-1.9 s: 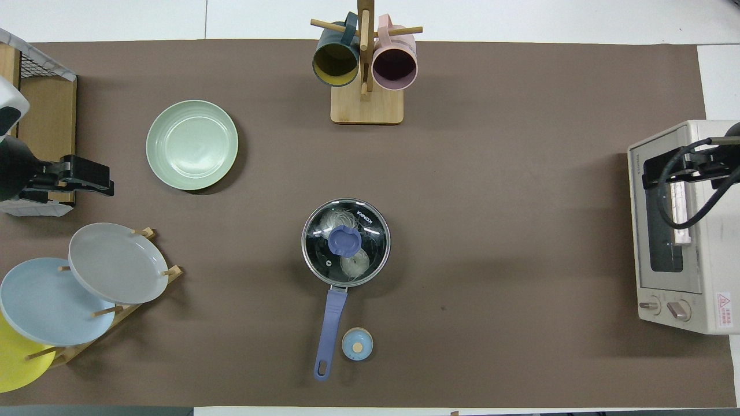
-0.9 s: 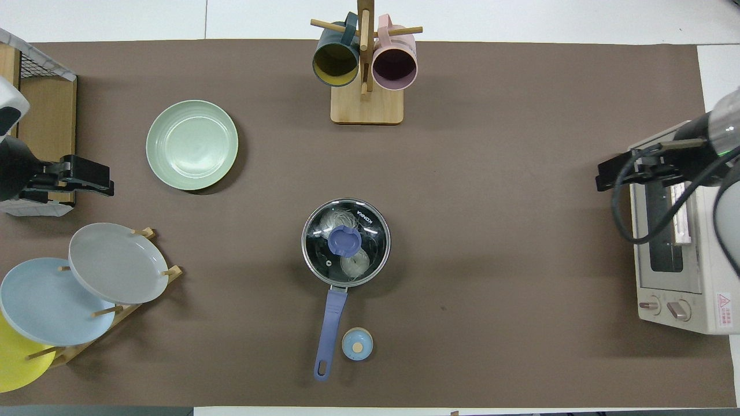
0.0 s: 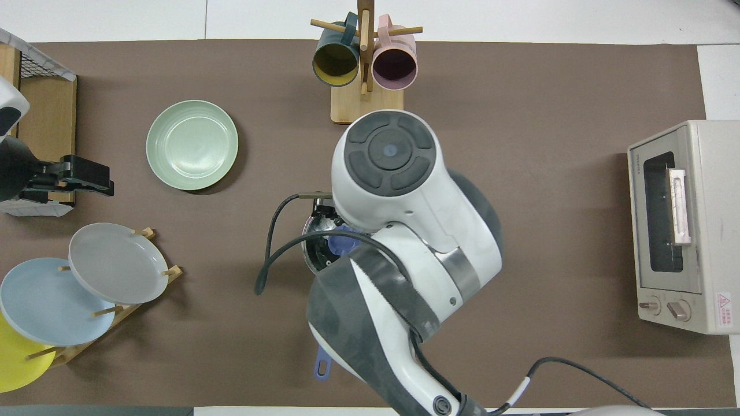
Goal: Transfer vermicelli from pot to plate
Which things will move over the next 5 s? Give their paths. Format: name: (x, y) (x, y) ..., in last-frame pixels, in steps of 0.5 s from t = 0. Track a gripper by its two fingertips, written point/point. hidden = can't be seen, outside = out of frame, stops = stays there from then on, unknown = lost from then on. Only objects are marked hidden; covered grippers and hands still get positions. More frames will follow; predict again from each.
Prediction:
glass lid with blue knob: (346, 242) hidden hidden hidden hidden hidden hidden (450, 184) (514, 170) (519, 174) (524, 177)
robot's left gripper: (105, 187)/(42, 194) (105, 187)/(42, 194) (105, 187)/(42, 194) (105, 187)/(42, 194) (105, 187)/(42, 194) (105, 187)/(42, 194) (105, 187)/(42, 194) (105, 187)/(42, 195) (106, 193)/(43, 200) (257, 205)/(199, 216) (384, 256)/(338, 264)
robot's right gripper: (389, 217)/(336, 213) (366, 232)/(318, 233) (367, 239)/(321, 241) (365, 240)/(324, 242) (362, 241)/(329, 243) (362, 240)/(330, 242) (381, 222)/(348, 226) (476, 172)/(443, 182) (549, 157)/(519, 168) (554, 163)/(526, 174) (547, 170)/(520, 179)

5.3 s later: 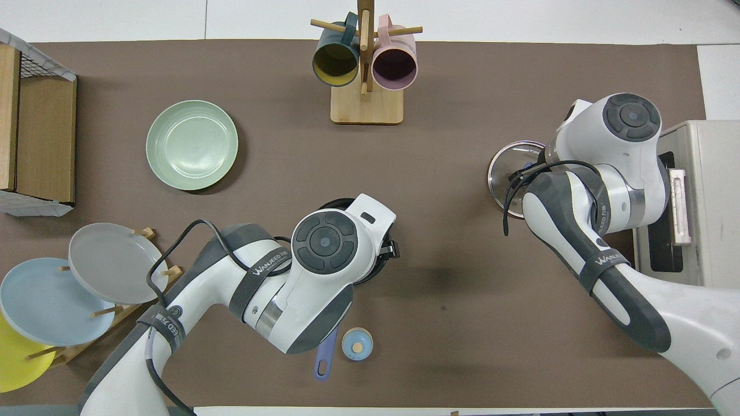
white vermicelli bundle: hidden hidden hidden hidden hidden (231, 176) (180, 147) (193, 147) stops
robot's left gripper: (381, 253)/(337, 262) (375, 247)/(333, 255) (372, 248)/(331, 254) (358, 248)/(345, 249) (331, 229)/(319, 231) (202, 171)/(189, 173) (182, 152)/(171, 154) (195, 150)/(185, 151) (201, 151)/(177, 151) (158, 138)/(109, 140) (112, 186)/(51, 191)
robot's right gripper: (550, 170)/(518, 181) (581, 157)/(537, 172) (666, 177)/(608, 191) (673, 184)/(613, 197) (683, 189)/(623, 199) (692, 194)/(629, 203) (680, 191)/(620, 199) stops

